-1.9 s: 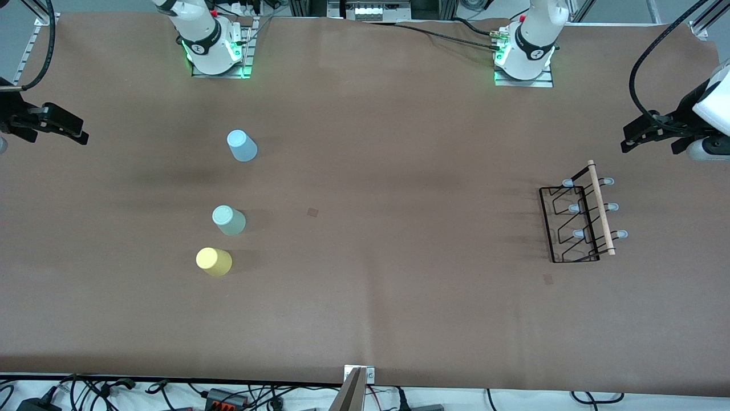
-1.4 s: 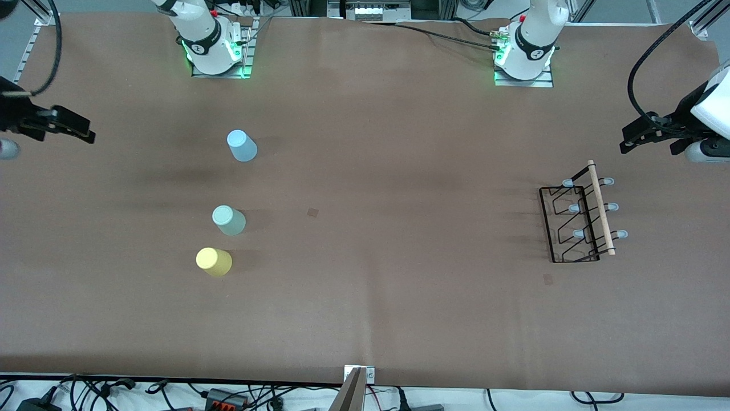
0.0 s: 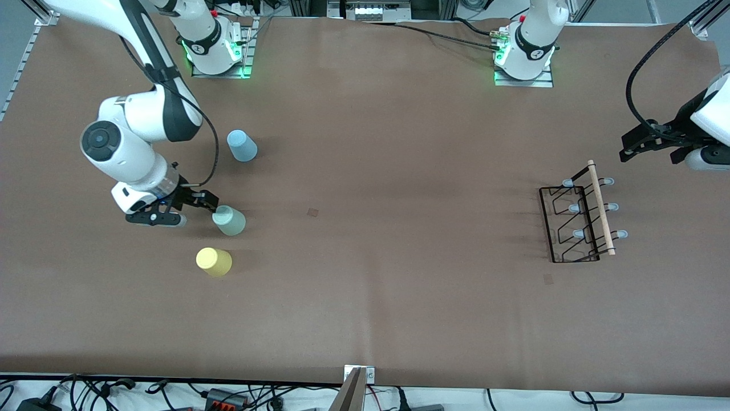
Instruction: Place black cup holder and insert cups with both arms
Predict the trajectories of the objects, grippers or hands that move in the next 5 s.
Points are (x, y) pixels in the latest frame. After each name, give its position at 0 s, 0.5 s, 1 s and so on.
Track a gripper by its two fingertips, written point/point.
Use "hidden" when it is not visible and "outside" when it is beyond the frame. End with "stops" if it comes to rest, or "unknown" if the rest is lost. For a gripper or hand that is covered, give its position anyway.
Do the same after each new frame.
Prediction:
robot's right gripper: (181, 208)/(213, 210) (198, 211)/(228, 214) (205, 211)/(235, 214) (203, 212)/(233, 215) (203, 212)/(233, 215) (203, 212)/(233, 215) (201, 212)/(231, 216) (202, 212)/(231, 216) (202, 212)/(231, 216) (204, 211)/(233, 215) (209, 214)/(237, 218)

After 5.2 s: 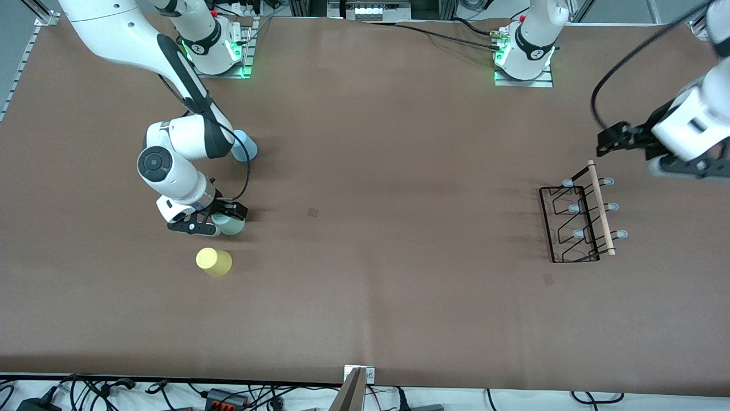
black wire cup holder with wooden handle: (581, 215) (581, 215) (581, 215) (571, 213) (549, 208) (527, 203) (478, 194) (419, 184) (396, 184) (388, 186) (388, 186)
pale green cup: (228, 220) (228, 220) (227, 221) (224, 220) (224, 214) (223, 208) (224, 203) (226, 202) (228, 200) (253, 188) (300, 168)
robot's left gripper: (600, 153)/(645, 156) (592, 196)/(633, 198) (586, 213)/(622, 213) (590, 215)/(606, 214) (593, 213)/(599, 212) (578, 205)/(585, 205) (477, 185)/(483, 185) (419, 177)/(425, 178) (389, 177)/(395, 177) (380, 181)/(400, 182) (442, 186)/(481, 189)
robot's right gripper: (212, 214)/(241, 218) (213, 215)/(241, 218) (212, 216)/(239, 218) (213, 219)/(234, 220) (204, 214)/(227, 216) (208, 200)/(232, 201) (209, 196)/(234, 196) (212, 195)/(236, 195) (211, 194)/(235, 194) (221, 185)/(245, 186) (264, 169)/(288, 173)

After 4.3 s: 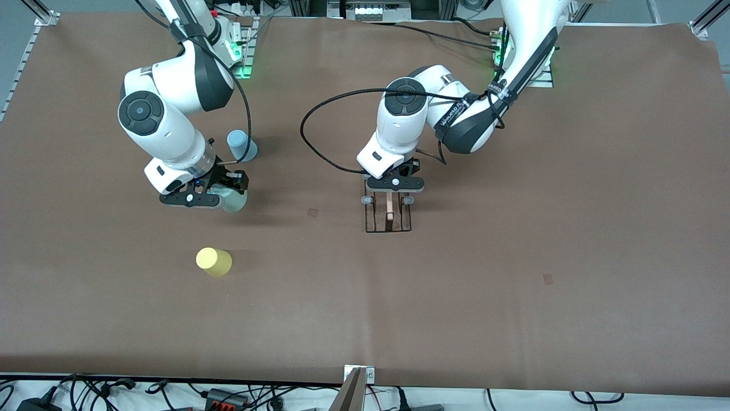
pale green cup: (232, 198) (279, 177) (326, 157) (358, 150) (365, 154) (366, 156) stops
robot's left gripper: (384, 179)/(393, 179) (398, 182)/(431, 184) (491, 186)/(534, 190) (579, 170)/(624, 180) (624, 147)/(672, 152) (612, 136)/(659, 142) (621, 133)/(666, 137) stops
robot's right gripper: (216, 190)/(240, 191) (239, 178)/(263, 181) (306, 148)/(331, 153) (346, 141)/(370, 146) (357, 145)/(379, 150) (354, 146)/(380, 153) (314, 149)/(349, 156) (192, 212)/(228, 213) (185, 251)/(219, 251) (191, 260)/(223, 260) (195, 262)/(222, 261)

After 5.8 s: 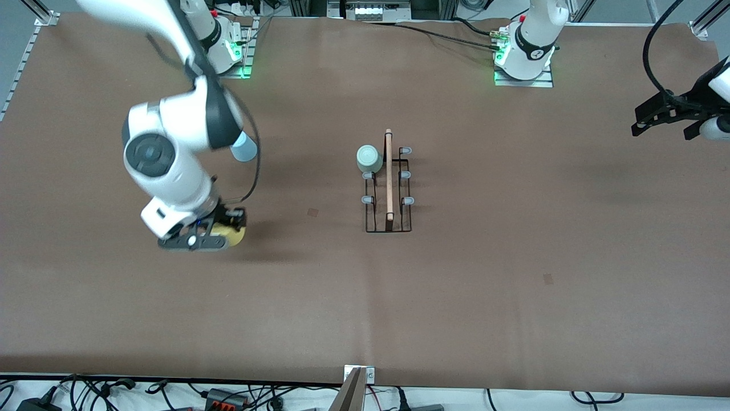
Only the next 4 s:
yellow cup: (228, 232) (310, 210) (351, 208) (365, 207) stops
robot's right gripper: (210, 229)/(237, 229) (292, 201)/(319, 206) (342, 200)/(367, 203) (352, 201)/(376, 205) (353, 201)/(377, 205) (343, 200)/(377, 206) (215, 199)/(252, 210) (64, 177)/(103, 189) (21, 158)/(66, 166)

